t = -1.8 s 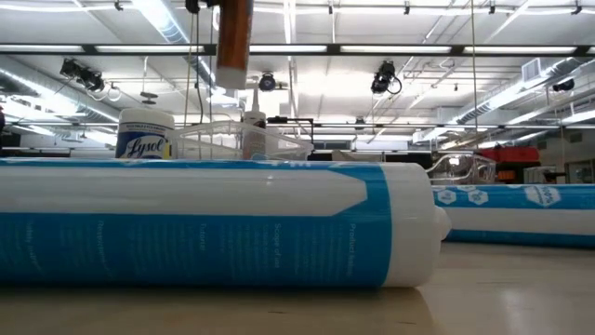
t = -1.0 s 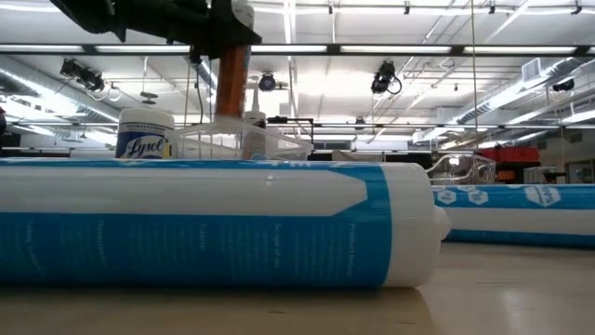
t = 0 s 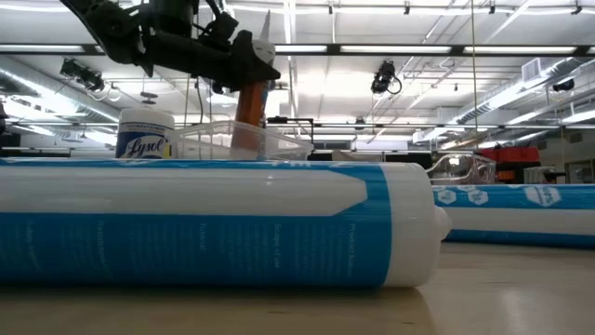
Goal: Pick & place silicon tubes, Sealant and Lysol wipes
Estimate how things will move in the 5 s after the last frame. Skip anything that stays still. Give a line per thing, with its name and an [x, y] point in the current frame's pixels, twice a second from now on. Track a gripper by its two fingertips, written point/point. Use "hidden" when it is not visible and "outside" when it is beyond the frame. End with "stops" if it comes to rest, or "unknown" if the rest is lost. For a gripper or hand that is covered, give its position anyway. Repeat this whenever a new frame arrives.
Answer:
orange and white sealant tube: [252, 102] [239, 117] [227, 131] [220, 140] [218, 146] stops
robot's left gripper: [271, 81]/[280, 74] [259, 88]/[267, 80] [244, 109]/[253, 103] [232, 120]/[242, 115] [234, 129]/[244, 123] [234, 129]/[244, 123] [233, 129]/[245, 123] [234, 126]/[246, 118] [232, 119]/[246, 110] [224, 88]/[238, 78] [224, 21]/[237, 7]

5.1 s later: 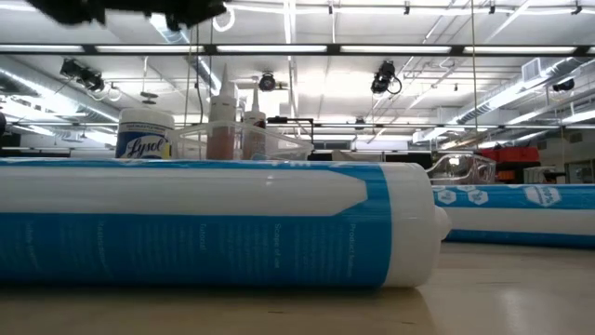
orange and white sealant tube: hidden hidden hidden hidden hidden hidden hidden hidden hidden [259, 73] [239, 34]
robot's left gripper: [228, 8]/outside outside outside outside [58, 26]/outside [44, 30]/outside [39, 24]/outside [39, 22]/outside [48, 23]/outside [79, 24]/outside outside
robot's right gripper: outside outside outside [212, 25]/[214, 31] [201, 130]/[193, 121] [210, 166]/[195, 151] [216, 231]/[193, 209] [216, 229]/[200, 212] [200, 150]/[193, 141] outside/[200, 16] outside

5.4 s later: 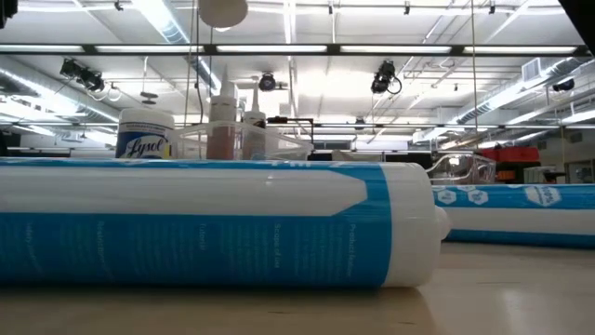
orange and white sealant tube: [222, 3] [203, 0] [201, 0] [202, 0] [202, 1] [223, 4] [246, 16] [257, 60] [262, 95] [255, 114] [263, 124]
robot's left gripper: outside outside outside outside outside outside outside [266, 31]/[282, 23] [267, 63]/[285, 59] [254, 79]/[272, 75] [262, 91]/[280, 88]

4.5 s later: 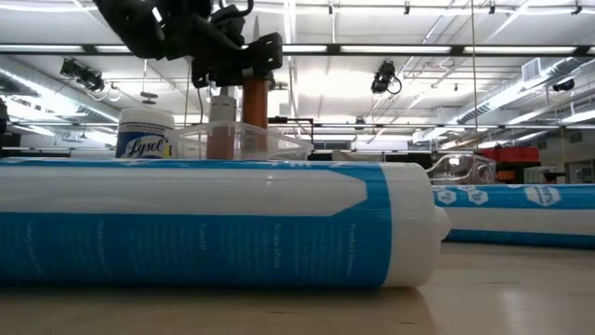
orange and white sealant tube: [255, 114] [263, 124] [260, 126] [261, 123] [268, 107] [257, 116] [254, 136] [252, 148] stops
robot's left gripper: [254, 79]/[272, 75] [262, 91]/[280, 88] [261, 91]/[279, 90] [263, 87]/[282, 86] [270, 72]/[289, 71] [258, 81]/[278, 80] [256, 108]/[276, 107] [255, 121]/[276, 120] [252, 121]/[278, 120] [254, 114]/[281, 113] [259, 81]/[286, 80]

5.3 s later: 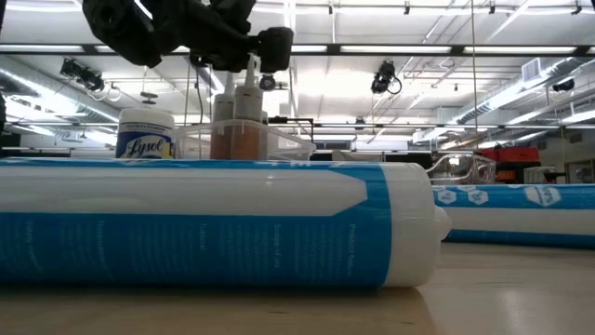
blue and white silicone tube: hidden hidden hidden hidden hidden hidden hidden hidden hidden [345, 185] [340, 165]
robot's left gripper: [257, 65]/[284, 65] [243, 26]/[269, 24] outside outside outside outside outside stops
robot's right gripper: outside outside outside [354, 77]/[366, 82] [360, 143]/[407, 152] [366, 183]/[410, 195] [372, 207]/[415, 220] [374, 211]/[407, 221] [364, 210]/[393, 220] [341, 175]/[369, 187] [341, 130]/[366, 143]

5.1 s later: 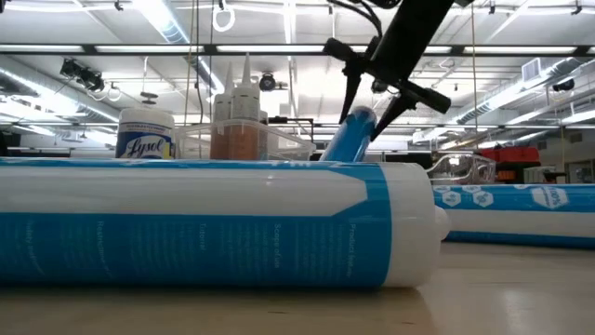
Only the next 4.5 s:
blue and white silicone tube: [339, 160] [349, 133] [364, 107] [399, 92] [408, 112] [400, 131] [393, 150] [390, 160] stops
robot's right gripper: [342, 124]/[367, 137] [344, 107]/[368, 121] [364, 61]/[384, 75] [396, 53]/[415, 58] [385, 77]/[402, 78] [389, 111]/[405, 113] [379, 129]/[395, 131] [377, 131]/[393, 133] [375, 135]/[395, 136] [369, 124]/[388, 125]

